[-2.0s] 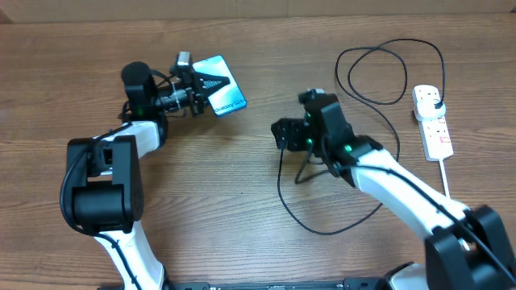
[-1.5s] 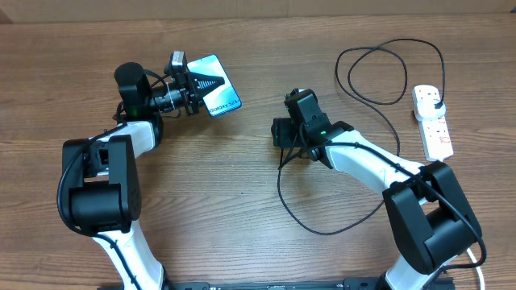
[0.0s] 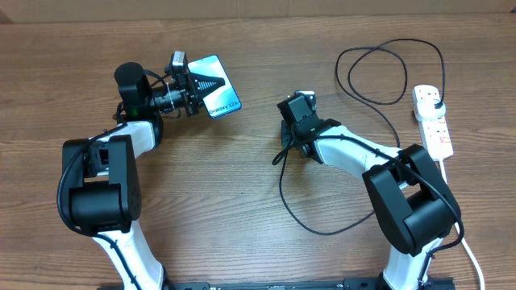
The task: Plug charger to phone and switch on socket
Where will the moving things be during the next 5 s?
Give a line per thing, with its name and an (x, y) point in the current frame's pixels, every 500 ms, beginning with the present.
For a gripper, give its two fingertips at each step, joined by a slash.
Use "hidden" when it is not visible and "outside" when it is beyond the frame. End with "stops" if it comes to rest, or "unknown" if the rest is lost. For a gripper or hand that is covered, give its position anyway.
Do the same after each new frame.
blue-screen smartphone: (214, 86) (214, 86) (214, 86) (216, 90) (225, 107) (238, 122) (249, 120) stops
black charger cable: (362, 136) (365, 137) (363, 140) (353, 144) (354, 148) (356, 151) (354, 148) (353, 145) stops
robot's left gripper: (224, 83)/(224, 83) (224, 83)/(224, 83) (224, 83)/(224, 83) (226, 87)/(226, 87) (232, 102)/(232, 102) (254, 122)/(254, 122) (259, 116)/(259, 116) stops
robot's right gripper: (294, 131)/(306, 131) (297, 134)/(299, 134) (287, 140)/(287, 140) (258, 159)/(258, 159) (269, 168)/(269, 168) (275, 184)/(275, 184) (269, 173)/(269, 173) (267, 167)/(267, 167) (265, 165)/(265, 165) stops

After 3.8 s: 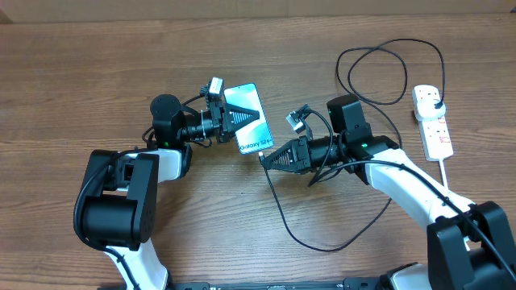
robot's right gripper: (266, 164)/(266, 164) (265, 163)/(265, 163) (264, 163)/(264, 163) (261, 164)/(261, 164) (261, 162)/(261, 162) (262, 161)/(262, 161) (262, 161)/(262, 161) (265, 159)/(265, 159) (265, 157)/(265, 157) (264, 154)/(264, 154) (264, 152)/(264, 152)

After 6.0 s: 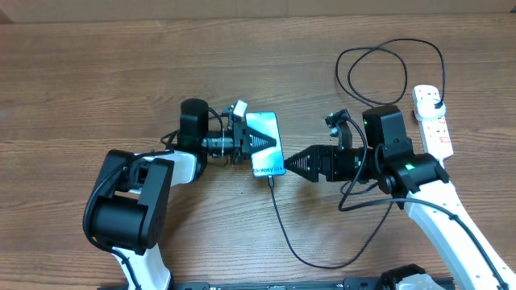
blue-screen smartphone: (265, 144) (265, 151) (263, 144) (263, 137) stops
robot's left gripper: (275, 143)/(275, 143) (272, 158)/(272, 157) (270, 149)/(270, 149) (270, 136)/(271, 136) (265, 135)/(269, 134) (251, 136)/(270, 131) (235, 143)/(266, 135) (219, 146)/(253, 139) (214, 143)/(250, 149) stops
robot's right gripper: (287, 165)/(306, 164) (292, 168)/(316, 165) (294, 168)/(319, 166) (295, 167)/(322, 166) (296, 172)/(323, 171) (296, 173)/(324, 173) (296, 173)/(324, 173) (295, 174)/(322, 173) (293, 173)/(318, 170) (341, 136)/(375, 143) (426, 111)/(453, 134)

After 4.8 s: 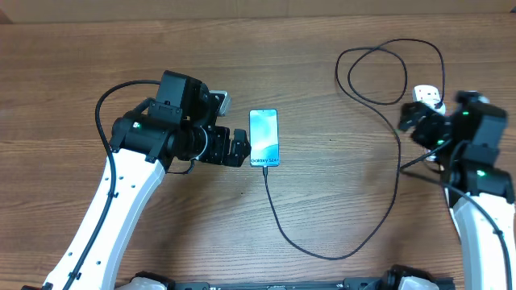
robot's right gripper: (406, 109)/(440, 129) (450, 116)/(455, 122) (465, 120)/(465, 120) (455, 121)/(455, 121) (447, 123)/(447, 123) (448, 120)/(448, 120) (443, 119)/(443, 119) (441, 120)/(441, 120) (438, 122)/(438, 122) (424, 136)/(424, 136) (445, 120)/(445, 120)

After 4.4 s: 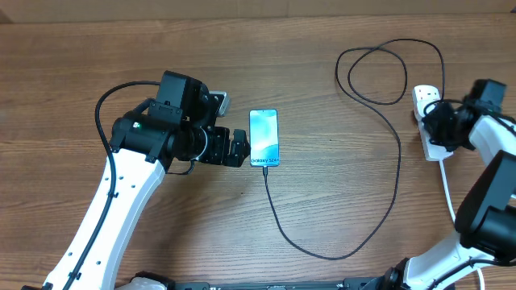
robot's left gripper: (210, 146)/(248, 150) (210, 147)/(248, 150) (210, 147)/(248, 150) (211, 145)/(249, 149) (211, 145)/(249, 149) (209, 145)/(247, 149) (192, 137)/(234, 143) (133, 154)/(180, 153) (152, 154)/(194, 155) (154, 169)/(194, 172) (153, 165)/(192, 169)
robot's right gripper: (427, 128)/(427, 128) (455, 121)/(455, 121) (390, 159)/(390, 159) (358, 187)/(399, 183) stops

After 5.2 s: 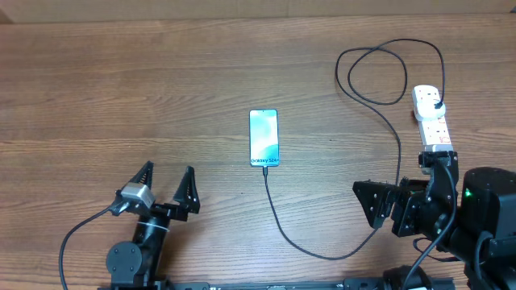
robot's left gripper: (151, 163)/(190, 167) (140, 173)/(177, 167) stops
robot's right gripper: (358, 187)/(400, 184) (358, 187)/(400, 184) (358, 187)/(400, 184) (358, 187)/(400, 183) (358, 187)/(399, 183) (365, 184)/(409, 181) (354, 175)/(394, 169) (341, 177)/(376, 160) (338, 177)/(373, 160) stops

